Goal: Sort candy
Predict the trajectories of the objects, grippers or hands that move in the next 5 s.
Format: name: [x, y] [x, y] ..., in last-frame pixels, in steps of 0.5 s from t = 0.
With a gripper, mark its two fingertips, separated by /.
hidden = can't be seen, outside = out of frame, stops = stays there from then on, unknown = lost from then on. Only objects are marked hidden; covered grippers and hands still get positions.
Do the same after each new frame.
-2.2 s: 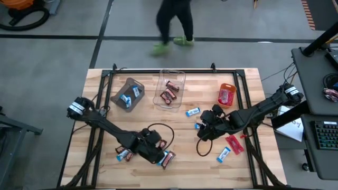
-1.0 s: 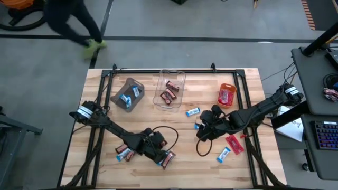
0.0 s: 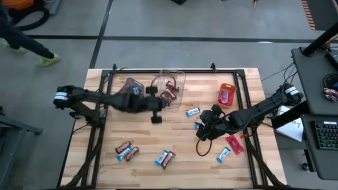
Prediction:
brown candy bar: [163, 104] [168, 96] [172, 96] stops
blue and white candy bar: [202, 126] [202, 126] [202, 126] [202, 126] [202, 126] [202, 126] [202, 126] [202, 125] [202, 125] [194, 125] [186, 123]
robot's left gripper: [166, 103]/[166, 103] [168, 91]/[168, 91] [169, 90]/[170, 93] [169, 94]/[170, 98] [170, 116]/[170, 119] [166, 124]/[165, 128] [165, 131]/[164, 135] [166, 131]/[165, 135] [166, 130]/[166, 134] [169, 127]/[170, 131] [176, 120]/[178, 128]
robot's right gripper: [196, 122]/[200, 116] [196, 122]/[200, 116] [196, 122]/[200, 116] [196, 122]/[200, 116] [198, 124]/[201, 118] [203, 126]/[205, 119] [202, 127]/[204, 120] [204, 128]/[206, 122] [203, 128]/[204, 125] [195, 127]/[195, 126] [185, 123]/[186, 122]

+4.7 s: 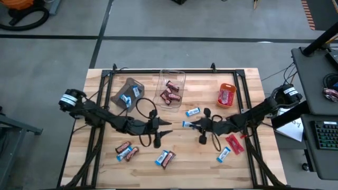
blue and white candy bar: [190, 125] [184, 122] [183, 122] [182, 122] [170, 118] [130, 101] [127, 100] [125, 99] stops
robot's left gripper: [172, 124]/[173, 130] [181, 120]/[182, 128] [182, 117]/[183, 122] [183, 121]/[183, 122] [175, 116]/[175, 116] [128, 89]/[129, 89] [133, 93]/[134, 94] [134, 90]/[135, 90] [132, 87]/[134, 89] [138, 91]/[140, 94] [142, 103]/[144, 106]
robot's right gripper: [190, 125]/[190, 124] [184, 121]/[184, 120] [182, 123]/[183, 122] [182, 123]/[183, 121] [183, 121]/[186, 114] [183, 122]/[186, 114] [183, 122]/[187, 114] [183, 123]/[186, 115] [183, 124]/[186, 116] [183, 124]/[186, 116] [183, 132]/[185, 126]

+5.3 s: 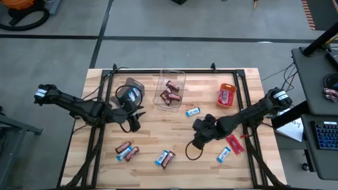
red candy packet: [234, 144] [234, 144] [234, 145] [233, 146] [228, 141] [211, 127] [204, 101] [218, 89] [225, 95] stops
robot's left gripper: [144, 107]/[146, 111] [145, 109]/[147, 113] [146, 110]/[148, 114] [146, 110]/[148, 114] [147, 109]/[149, 113] [150, 111]/[151, 115] stops
robot's right gripper: [194, 134]/[197, 128] [220, 141]/[225, 135] [229, 142]/[235, 136] [228, 142]/[230, 139] [225, 137]/[225, 136] [203, 123]/[203, 123] [199, 98]/[199, 97] [218, 85]/[218, 85] [227, 87]/[227, 87] [225, 88]/[229, 86] [221, 87]/[226, 85]

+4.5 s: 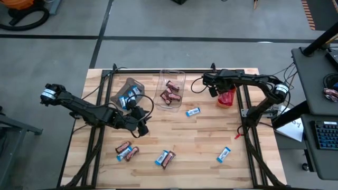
blue and white candy bar: [193, 111] [193, 111] [193, 111] [193, 111] hidden [193, 111] [192, 112] [189, 113] [177, 114] [169, 110] [169, 109]
robot's left gripper: [150, 112]/[151, 116] [150, 112]/[152, 116] [152, 111]/[153, 115] [152, 111]/[153, 115] [152, 111]/[153, 115] [152, 111]/[153, 115] [152, 111]/[153, 115] [153, 112]/[154, 116] [156, 114]/[158, 118] [163, 111]/[165, 115] [165, 108]/[167, 112]
robot's right gripper: [225, 88]/[229, 86] [221, 87]/[226, 85] [199, 103]/[201, 97] [195, 114]/[195, 109] [194, 114]/[194, 108] [193, 114]/[193, 109] [192, 113]/[192, 112] [189, 114]/[189, 114] [176, 113]/[176, 113] [167, 109]/[167, 109] [168, 108]/[168, 108]

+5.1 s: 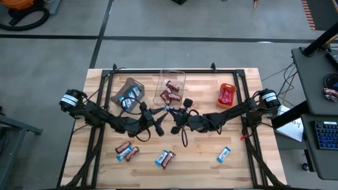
blue and white candy bar: [168, 109] [168, 109] [160, 107] [142, 101] [128, 99] stops
robot's left gripper: [165, 108]/[168, 112] [167, 110]/[167, 110] [164, 108]/[164, 108] [138, 94]/[138, 94] [124, 93]/[125, 94] [124, 93]/[127, 95] [132, 99]/[135, 102] [137, 131]/[138, 136] [124, 146]/[126, 149] [123, 141]/[126, 146] [125, 141]/[128, 146]
robot's right gripper: [168, 109]/[168, 109] [168, 110]/[168, 110] [171, 109]/[175, 103] [176, 108]/[180, 102] [177, 109]/[181, 103] [177, 110]/[181, 104] [177, 113]/[181, 106] [179, 126]/[181, 119] [184, 137]/[184, 129] stops

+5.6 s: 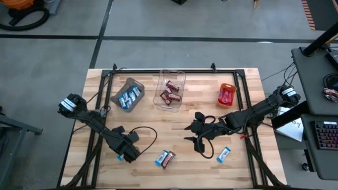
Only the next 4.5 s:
robot's left gripper: [127, 143]/[128, 144] [137, 138]/[138, 139] [160, 103]/[160, 105] [168, 84]/[169, 85] [167, 83]/[169, 85] [167, 83]/[169, 86] [166, 102]/[167, 106] [157, 137]/[157, 142] [155, 142]/[157, 148] [160, 146]/[163, 153]
robot's right gripper: [184, 138]/[185, 130] [186, 137]/[187, 129] [194, 140]/[195, 133] [200, 144]/[202, 137] [201, 144]/[203, 137] [203, 144]/[205, 138] [208, 144]/[212, 138] stops

